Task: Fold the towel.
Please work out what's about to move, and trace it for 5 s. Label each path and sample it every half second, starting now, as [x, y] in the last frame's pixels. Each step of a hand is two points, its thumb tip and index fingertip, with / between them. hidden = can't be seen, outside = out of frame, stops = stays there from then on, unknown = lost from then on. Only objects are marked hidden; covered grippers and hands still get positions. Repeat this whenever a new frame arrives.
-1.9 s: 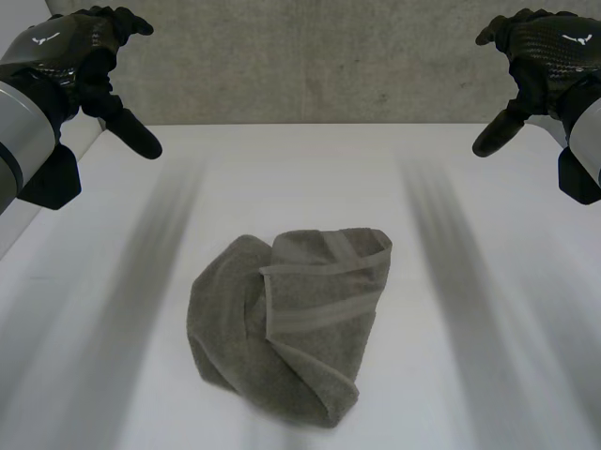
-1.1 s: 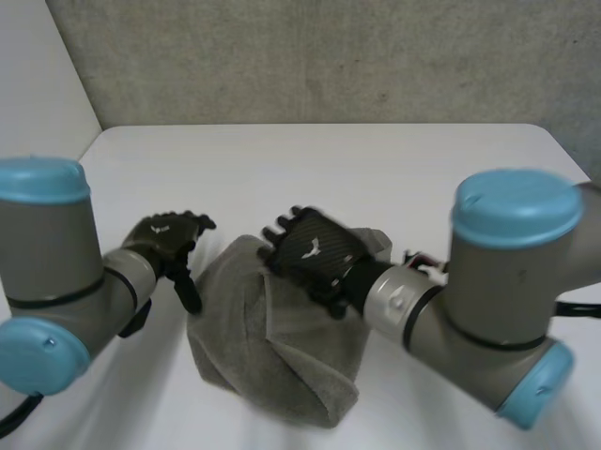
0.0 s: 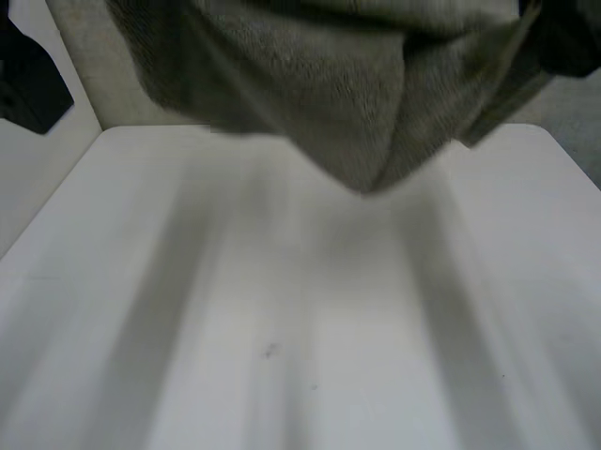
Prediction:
gray towel: [333, 61] [324, 309] [324, 292] [324, 289] [333, 277] [354, 246] [376, 216] [345, 213] [315, 209] [302, 233] [310, 218]
left robot hand: outside [246, 236]/[258, 204] [231, 238]/[252, 151] [239, 357]/[271, 258] [232, 400]/[267, 309] [196, 295]/[219, 230] [160, 189]/[172, 150] [165, 210]/[175, 174] [171, 231]/[179, 198] [170, 289]/[181, 253] [166, 287]/[176, 249]
right robot hand: outside [441, 242]/[418, 208] [458, 222]/[445, 197] [460, 235]/[450, 209] [474, 235]/[462, 206] [508, 207]/[489, 173] [543, 180]/[516, 141] [504, 210]/[478, 176] [465, 239]/[440, 211] [460, 297]/[434, 263] [498, 268]/[482, 239]

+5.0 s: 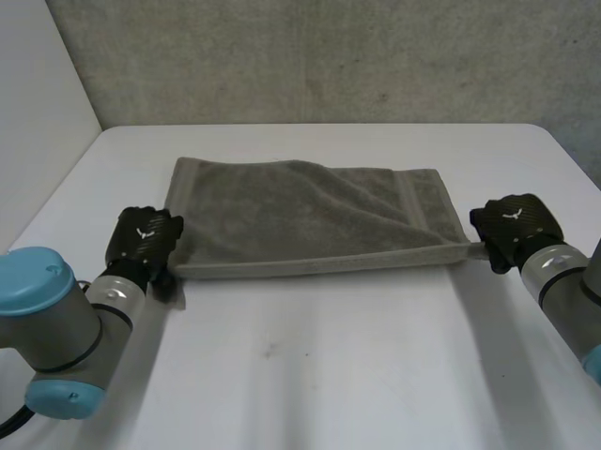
gray towel: [310, 218] [312, 215] [311, 159] [310, 103] [315, 112] [318, 227] [321, 231] [327, 260] [330, 250] [329, 246] [344, 245]
left robot hand: [166, 287]/[176, 249] [155, 273]/[162, 244] [130, 194]/[137, 165] [105, 115]/[112, 86] [113, 136]/[125, 112] [154, 274]/[168, 251] [140, 290]/[158, 260] [116, 319]/[140, 281] [144, 231]/[162, 195] [148, 239]/[167, 177] [151, 248]/[170, 168]
right robot hand: [498, 268]/[482, 239] [514, 254]/[501, 228] [529, 186]/[517, 158] [545, 118]/[532, 89] [521, 139]/[502, 111] [492, 280]/[472, 252] [519, 283]/[497, 254] [556, 315]/[519, 284] [517, 237]/[490, 205] [511, 230]/[487, 175] [515, 218]/[493, 156]

